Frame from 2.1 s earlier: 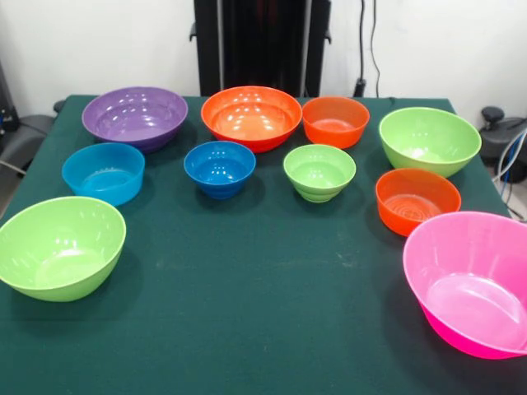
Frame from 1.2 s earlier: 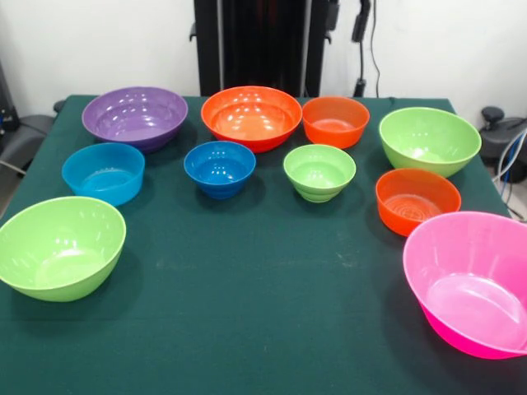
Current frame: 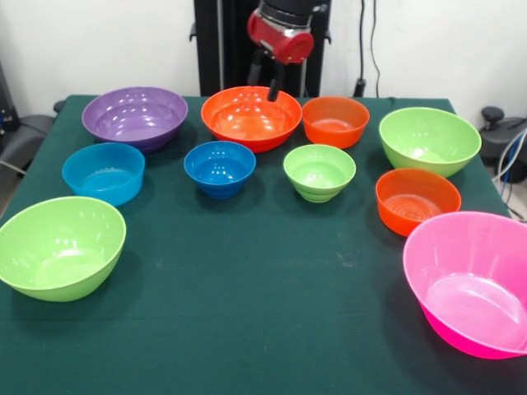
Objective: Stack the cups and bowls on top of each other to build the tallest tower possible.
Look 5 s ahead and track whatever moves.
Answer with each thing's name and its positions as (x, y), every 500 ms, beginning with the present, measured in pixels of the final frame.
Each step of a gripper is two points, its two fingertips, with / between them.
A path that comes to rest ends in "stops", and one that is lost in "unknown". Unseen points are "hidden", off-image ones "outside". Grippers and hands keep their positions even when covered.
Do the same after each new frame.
robot gripper: (251, 85)/(271, 100) (237, 79)/(256, 92) (242, 80)/(261, 91) (249, 89)/(270, 99) (250, 105)/(272, 116) (243, 116)/(263, 129) (235, 121)/(253, 135) (237, 125)/(255, 140) (253, 140)/(271, 156) (270, 150)/(283, 168) (272, 155)/(281, 173)

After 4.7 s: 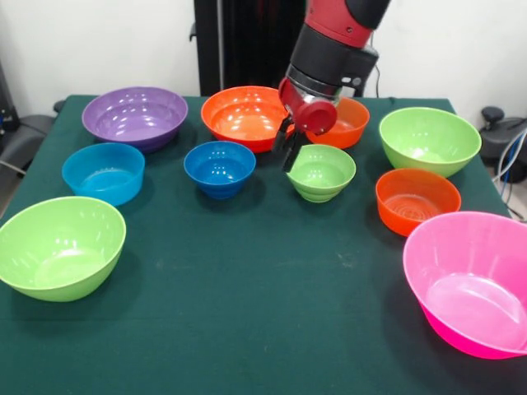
robot gripper: (275, 153)/(286, 171) (269, 156)/(277, 174) (267, 160)/(272, 178) (280, 169)/(283, 187) (319, 193)/(322, 213) (338, 211)/(340, 232) (325, 216)/(325, 237) (322, 208)/(321, 228) (361, 201)/(369, 216) (388, 189)/(401, 203) (406, 175)/(423, 187)

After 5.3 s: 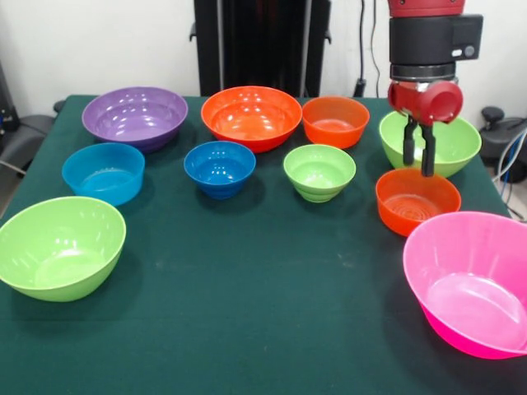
small translucent orange bowl: (335, 122) (335, 122) (335, 122) (335, 122) (332, 113) (328, 102) stops
large orange bowl: (251, 118) (251, 118) (251, 118) (251, 118) (251, 118) (251, 118) (250, 119) (246, 120) (239, 120) (235, 120) (230, 120)
robot gripper: (408, 165)/(427, 176) (411, 160)/(432, 171) (401, 154)/(424, 165) (373, 146)/(396, 155) (341, 132)/(363, 140) (314, 119)/(334, 128) (297, 112)/(316, 124) (295, 108)/(313, 121) (290, 107)/(307, 120) (285, 106)/(302, 120) (279, 105)/(296, 119)

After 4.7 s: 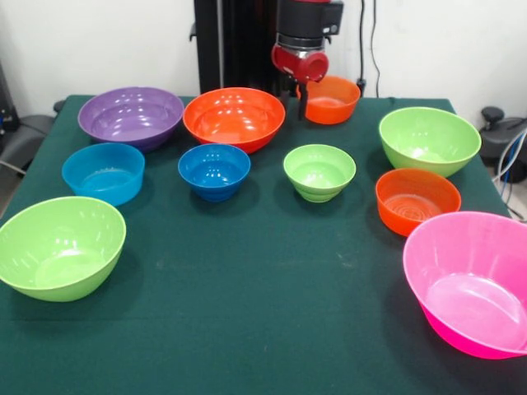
large orange bowl: (234, 120) (228, 119) (223, 122) (218, 125) stops
large purple bowl: (131, 118) (125, 118) (120, 117) (116, 116) stops
small dark blue bowl: (214, 172) (214, 172) (211, 174) (205, 177) stops
robot gripper: (283, 106)/(301, 120) (276, 105)/(292, 118) (272, 112)/(287, 125) (271, 122)/(284, 137) (272, 137)/(283, 154) (272, 147)/(281, 166) (271, 149)/(280, 168) (267, 147)/(277, 165) (275, 149)/(287, 168) (292, 157)/(305, 177) (300, 166)/(315, 186)

